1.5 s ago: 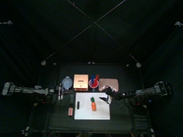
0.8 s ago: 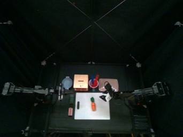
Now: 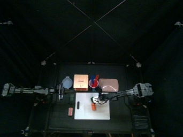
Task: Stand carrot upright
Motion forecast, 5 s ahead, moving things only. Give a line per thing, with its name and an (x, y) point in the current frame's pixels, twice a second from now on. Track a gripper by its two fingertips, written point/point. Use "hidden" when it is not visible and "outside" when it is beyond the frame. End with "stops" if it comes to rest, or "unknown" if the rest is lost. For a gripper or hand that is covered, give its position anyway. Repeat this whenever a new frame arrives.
orange toy carrot with green top: (93, 104) (93, 104) (93, 104) (93, 104) (94, 102) (94, 100) (94, 99) (94, 99) stops
robot's right gripper: (93, 101)/(98, 100) (90, 103)/(95, 103) (90, 104)/(95, 104) (90, 105)/(95, 104) (87, 101)/(91, 97) (89, 103)/(91, 98) (91, 102)/(93, 98) (91, 102)/(93, 98) stops

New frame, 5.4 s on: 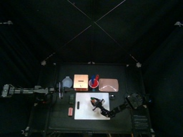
robot's right gripper: (90, 104)/(94, 100) (90, 104)/(94, 100) (90, 104)/(94, 100) (91, 104)/(94, 100) (91, 104)/(94, 100) (91, 104)/(95, 99) (91, 104)/(95, 99) (96, 105)/(100, 100) (101, 102)/(104, 96) (105, 98)/(108, 92) (105, 94)/(107, 88)

